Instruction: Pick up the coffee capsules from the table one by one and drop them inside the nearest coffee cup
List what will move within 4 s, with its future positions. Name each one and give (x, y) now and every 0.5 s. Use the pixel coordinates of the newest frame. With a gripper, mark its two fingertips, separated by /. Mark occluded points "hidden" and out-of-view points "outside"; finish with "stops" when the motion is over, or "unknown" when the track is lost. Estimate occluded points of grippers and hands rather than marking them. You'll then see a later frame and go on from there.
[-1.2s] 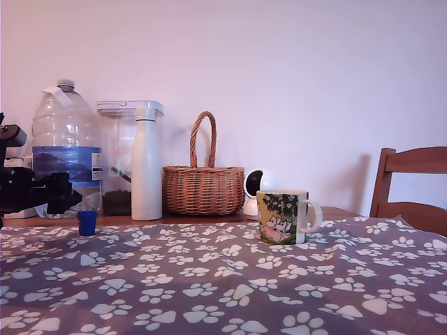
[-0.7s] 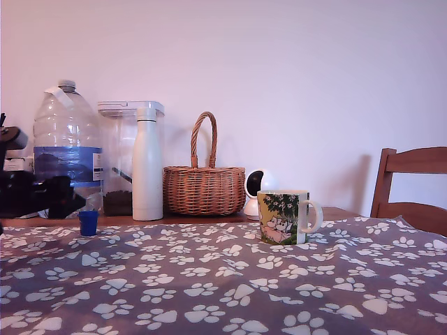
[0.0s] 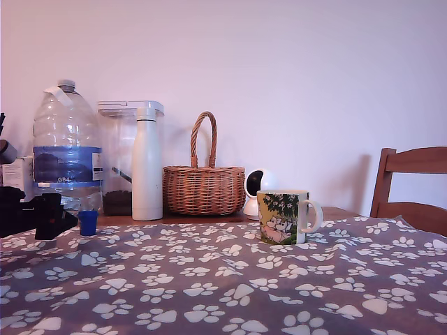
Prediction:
blue coffee capsule: (87, 223) (87, 223) (87, 223) (88, 223) (90, 222) (92, 222) (105, 208) (121, 190) (137, 172)
black robot gripper: (46, 229)/(78, 221) (55, 227)/(82, 220) (72, 224)/(92, 220) (85, 228)/(99, 225) (92, 228)/(100, 224) (99, 228)/(101, 224) (113, 213)/(114, 207) (129, 194)/(131, 186) (145, 175)/(147, 165)

